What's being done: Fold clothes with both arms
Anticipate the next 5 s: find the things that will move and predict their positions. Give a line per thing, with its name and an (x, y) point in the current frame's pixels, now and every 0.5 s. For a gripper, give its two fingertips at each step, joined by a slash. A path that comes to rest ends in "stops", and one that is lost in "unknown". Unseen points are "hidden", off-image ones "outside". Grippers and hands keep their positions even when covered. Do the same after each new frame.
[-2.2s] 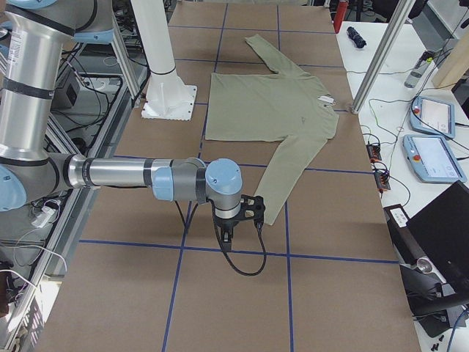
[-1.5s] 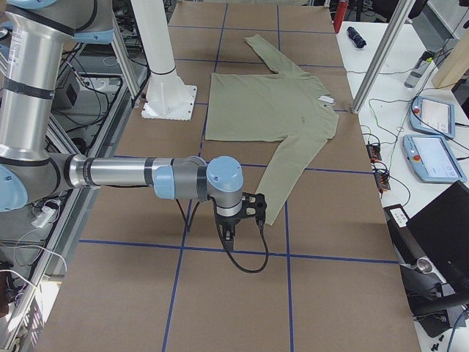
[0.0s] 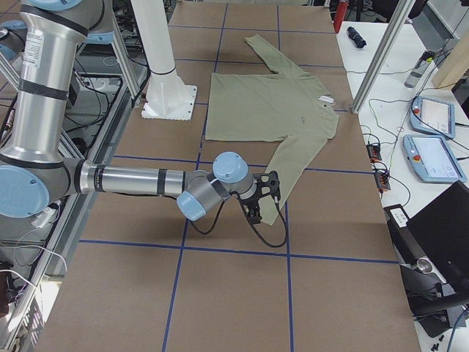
robot's right gripper: (257, 194)/(259, 218) (262, 203)/(262, 222) (266, 209)/(267, 225) (269, 211)/(270, 226) (269, 212)/(270, 226) (270, 215)/(270, 225) (270, 218)/(270, 222) (272, 215)/(272, 215) (276, 195)/(276, 195) (282, 153)/(282, 153) (292, 103)/(292, 103)

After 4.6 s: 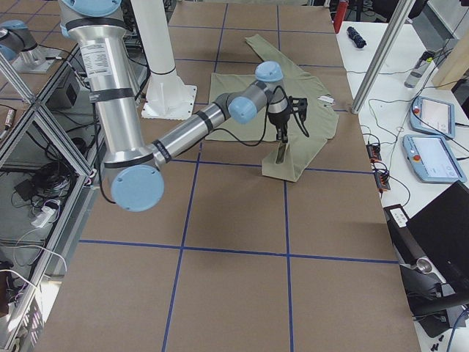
robot's left gripper: outside outside outside outside outside outside outside outside outside (270, 5)/(263, 10) (258, 18)/(250, 23)
robot's right gripper: (285, 145)/(285, 145) (294, 97)/(294, 97) (307, 60)/(307, 60) (296, 51)/(296, 51) (290, 54)/(290, 54) (291, 53)/(291, 53) (292, 49)/(292, 50) (296, 39)/(291, 48) (304, 42)/(299, 52) (307, 73)/(309, 84) (300, 120)/(308, 136)

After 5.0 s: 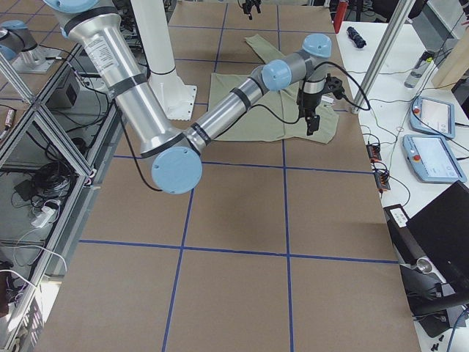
robot's left gripper: (258, 17)/(250, 23) (249, 32)/(241, 38) (247, 36)/(240, 42) (245, 39)/(241, 43) (244, 42)/(243, 42) (251, 37)/(251, 37) (273, 36)/(273, 36) (292, 45)/(292, 45) (296, 70)/(296, 70) (284, 98)/(284, 98) (276, 111)/(276, 111)
robot's right gripper: (301, 120)/(308, 136) (275, 153)/(283, 173) (271, 156)/(278, 176) (271, 156)/(278, 176) (271, 157)/(278, 176) (270, 159)/(276, 179) (267, 163)/(273, 183) (266, 165)/(271, 185) stops

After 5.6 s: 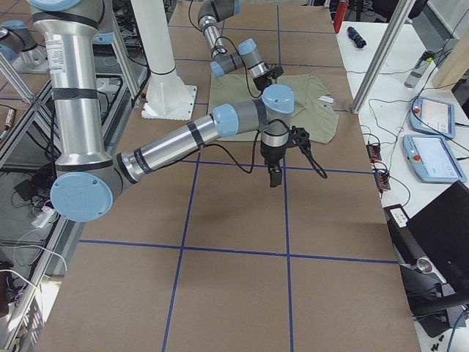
robot's left gripper: (278, 111)/(275, 114) (284, 96)/(277, 103) (291, 66)/(283, 72) (297, 41)/(287, 47) stops
robot's right gripper: (268, 165)/(273, 186) (279, 152)/(286, 171) (283, 114)/(289, 128) (281, 100)/(287, 110) (273, 102)/(278, 108) (270, 108)/(274, 113) (271, 113)/(274, 116) (271, 114)/(274, 117) stops

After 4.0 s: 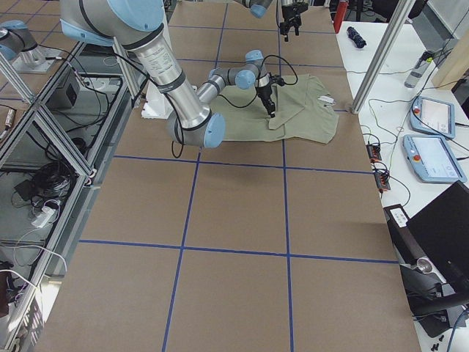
robot's right gripper: (270, 115)/(273, 118) (270, 116)/(273, 119) (271, 118)/(272, 118) (273, 117)/(273, 117) (278, 113)/(278, 113) (278, 108)/(279, 110) (277, 110)/(279, 112) (278, 112)/(281, 114) (281, 114)/(281, 114) (296, 115)/(296, 115) (303, 122)/(304, 123)

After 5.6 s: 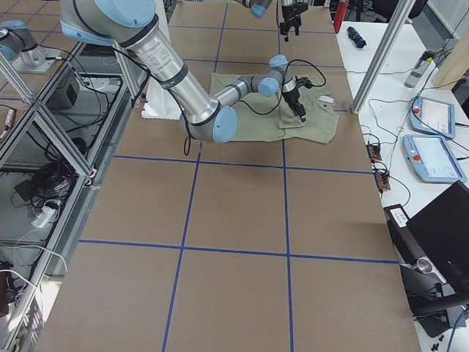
robot's left gripper: (295, 39)/(286, 44) (295, 39)/(285, 45) (294, 39)/(284, 45) (294, 39)/(284, 45) (294, 39)/(284, 45) (294, 40)/(284, 45) (294, 39)/(284, 45) (294, 39)/(284, 44) (294, 39)/(284, 44) (287, 35)/(280, 40) (262, 41)/(258, 45)
robot's right gripper: (296, 115)/(302, 121) (288, 115)/(294, 121) (290, 117)/(293, 120) (292, 117)/(295, 119) (293, 119)/(296, 121) (295, 120)/(295, 120) (298, 121)/(298, 121) (302, 131)/(302, 131) (302, 133)/(305, 136) (292, 120)/(298, 131) (263, 112)/(262, 128)

